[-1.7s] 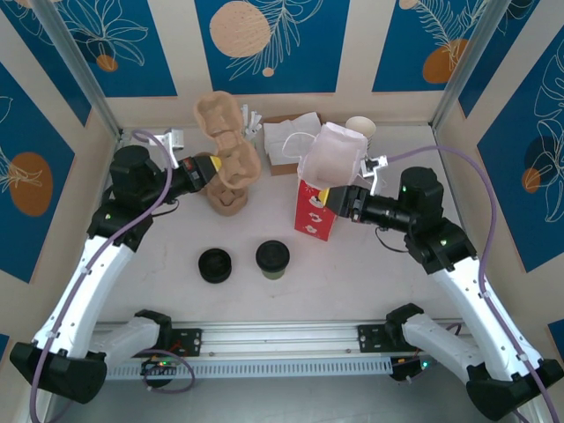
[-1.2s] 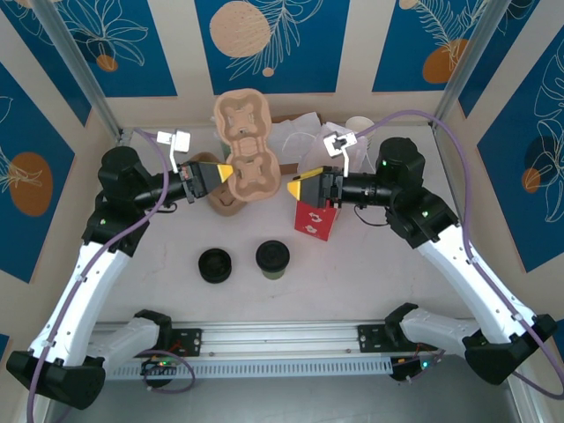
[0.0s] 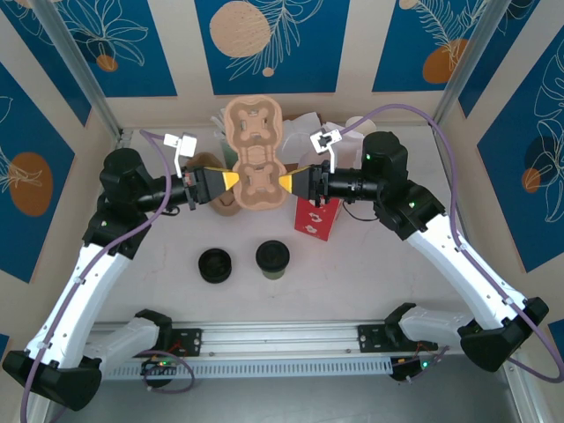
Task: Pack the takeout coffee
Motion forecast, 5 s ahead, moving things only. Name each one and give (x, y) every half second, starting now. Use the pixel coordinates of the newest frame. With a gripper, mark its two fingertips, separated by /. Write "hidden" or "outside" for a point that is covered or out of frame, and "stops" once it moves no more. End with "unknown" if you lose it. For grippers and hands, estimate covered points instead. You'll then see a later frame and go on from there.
brown pulp cup carrier: (256, 152) (270, 154) (271, 162) (269, 171) (267, 181) (267, 181) (270, 178) (278, 168) (286, 160) (296, 158) (311, 167)
robot's left gripper: (237, 176)/(237, 176) (236, 169)/(245, 180) (248, 153)/(260, 180) (261, 165)/(268, 191) (268, 171)/(273, 196) (267, 171)/(272, 192) (268, 172)/(273, 189) (276, 161)/(281, 175) (284, 152)/(289, 164) (294, 147)/(298, 158) (313, 159)/(316, 170)
robot's right gripper: (281, 180)/(281, 180) (290, 181)/(290, 181) (299, 190)/(300, 190) (293, 198)/(293, 198) (287, 196)/(287, 196) (287, 197)/(287, 197) (292, 191)/(300, 193) (348, 173)/(363, 179) (355, 168)/(369, 176) (358, 171)/(358, 171) (354, 176)/(355, 176)

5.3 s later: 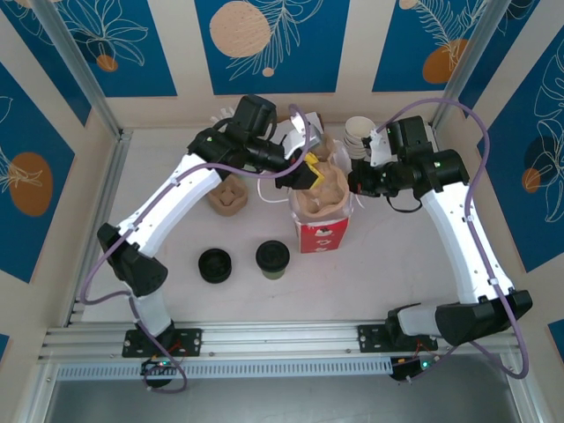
brown pulp cup carrier: (318, 177) (322, 187) (320, 191) (320, 194) (322, 196) (322, 198) (324, 199) (327, 200) (329, 198) (328, 194) (328, 190)
red paper bag: (321, 195) (320, 202) (323, 204) (324, 206) (324, 209) (326, 210) (330, 211) (333, 212) (335, 211) (334, 206) (334, 202)
robot's left gripper: (321, 170)/(323, 180) (323, 183)/(325, 191) (320, 191)/(322, 199) (322, 192)/(324, 199) (321, 194)/(322, 201) (320, 196)/(322, 203) (327, 198)/(329, 206) (330, 198)/(333, 206) (330, 195)/(332, 203) (328, 190)/(331, 198) (323, 187)/(328, 193)
robot's right gripper: (349, 185)/(349, 185) (347, 194)/(347, 194) (351, 196)/(351, 196) (350, 199)/(350, 199) (347, 202)/(348, 202) (354, 198)/(354, 198) (355, 198)/(355, 198) (358, 200)/(358, 200) (362, 202)/(362, 202) (361, 197)/(375, 203) (360, 220)/(370, 226)

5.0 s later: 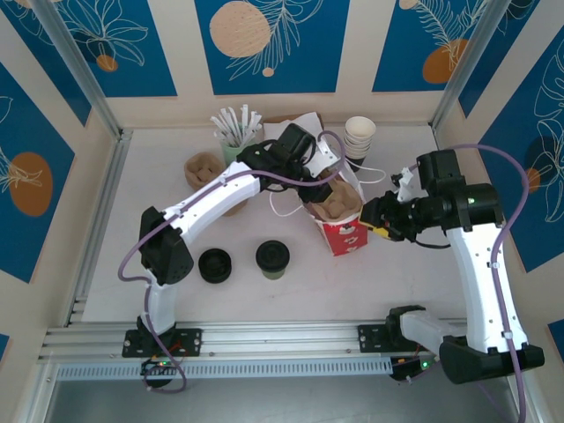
red paper bag: (334, 202) (333, 198) (332, 198) (332, 197) (332, 197) (333, 198) (336, 200) (338, 203) (339, 206) (337, 210) (332, 215)
robot's left gripper: (323, 187)/(328, 193) (322, 185)/(328, 190) (322, 182)/(329, 187) (322, 183)/(329, 188) (321, 183)/(328, 188) (322, 182)/(328, 188) (325, 185)/(330, 191) (329, 187)/(333, 195) (333, 190)/(337, 198) (335, 194)/(338, 203) (329, 199)/(332, 209)
robot's right gripper: (361, 219)/(370, 226) (354, 218)/(360, 223) (359, 204)/(364, 210) (359, 204)/(363, 209) (360, 205)/(361, 205) (361, 212)/(362, 212) (372, 186)/(377, 193) (361, 175)/(373, 184) (357, 181)/(366, 185) (360, 188)/(361, 189) (351, 192)/(352, 193)

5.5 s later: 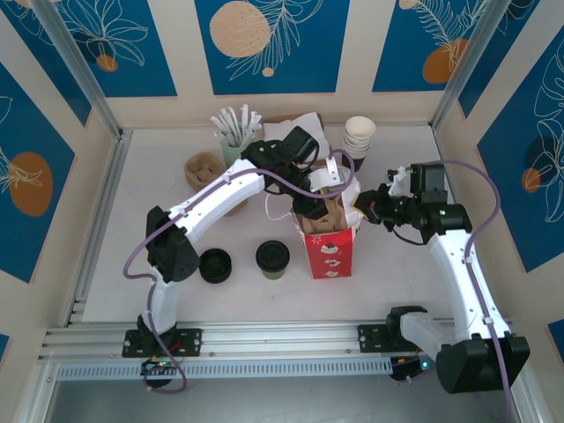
brown pulp cup carrier: (323, 204) (330, 212) (338, 219) (343, 225) (343, 227) (343, 229) (339, 233) (336, 234) (336, 227) stops
red paper bag: (327, 219) (333, 225) (340, 231) (344, 235) (343, 235) (343, 235) (345, 234) (345, 231) (347, 219) (348, 214) (348, 214)
robot's left gripper: (325, 205)/(327, 215) (334, 214)/(336, 224) (343, 225)/(344, 235) (343, 227)/(345, 238) (342, 233)/(344, 244) (341, 229)/(344, 247) (345, 217)/(350, 240) (352, 200)/(361, 223) (332, 156)/(351, 181) (297, 153)/(319, 176) (262, 157)/(289, 178)
robot's right gripper: (352, 204)/(352, 205) (360, 213)/(361, 214) (373, 221)/(374, 221) (376, 220)/(376, 221) (376, 220)/(377, 221) (376, 221)/(376, 221) (376, 220)/(377, 221) (376, 216)/(377, 217) (370, 198)/(375, 203) (383, 179)/(402, 192) (402, 157)/(426, 168)

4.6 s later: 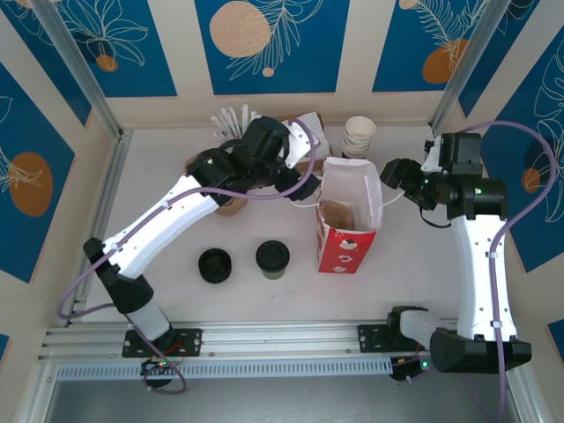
brown pulp cup carrier: (337, 225) (337, 225) (335, 225) (335, 224) (336, 219) (336, 216) (340, 221) (346, 229) stops
robot's left gripper: (290, 155)/(313, 178) (255, 163)/(282, 182) (237, 196)/(265, 211) (238, 198)/(267, 212) (243, 195)/(271, 210) (247, 193)/(274, 209) (248, 195)/(276, 210) (250, 226)/(276, 241) (256, 245)/(282, 263) (259, 246)/(283, 262) (262, 247)/(283, 262)
robot's right gripper: (386, 175)/(407, 188) (395, 158)/(417, 168) (361, 171)/(382, 176) (367, 182)/(369, 182) (367, 189)/(368, 189) (364, 190)/(364, 190) (368, 189)/(368, 189) (379, 192)/(379, 192) (379, 192)/(380, 193) stops

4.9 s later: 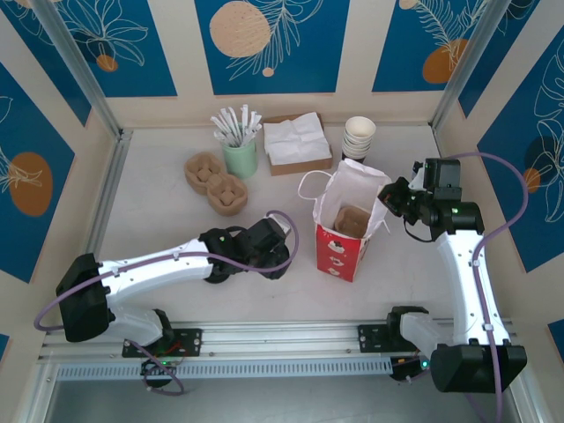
brown pulp cup carrier: (347, 234) (347, 234) (346, 233) (344, 233) (335, 231) (316, 231) (304, 232) stops
red paper bag: (349, 219) (349, 219) (347, 219) (345, 219) (336, 215) (317, 216) (304, 220) stops
green coffee cup with black lid: (273, 259) (273, 259) (274, 256) (274, 253) (273, 222) (274, 190) (290, 184) (303, 189) (303, 191) (305, 191) hidden
robot's left gripper: (261, 247)/(282, 261) (263, 248)/(285, 264) (265, 248)/(285, 263) (264, 247)/(283, 260) (261, 211)/(283, 224) (250, 173)/(275, 188) (282, 174)/(304, 191) (290, 176)/(311, 189) (291, 178)/(310, 190) stops
robot's right gripper: (382, 195)/(382, 195) (383, 195)/(383, 195) (383, 194)/(383, 195) (379, 192)/(380, 193) (370, 188)/(370, 188) (348, 189)/(348, 189) (332, 191)/(332, 191) (344, 172)/(355, 185) (336, 187)/(346, 197) (329, 186)/(340, 195) (331, 187)/(331, 187)

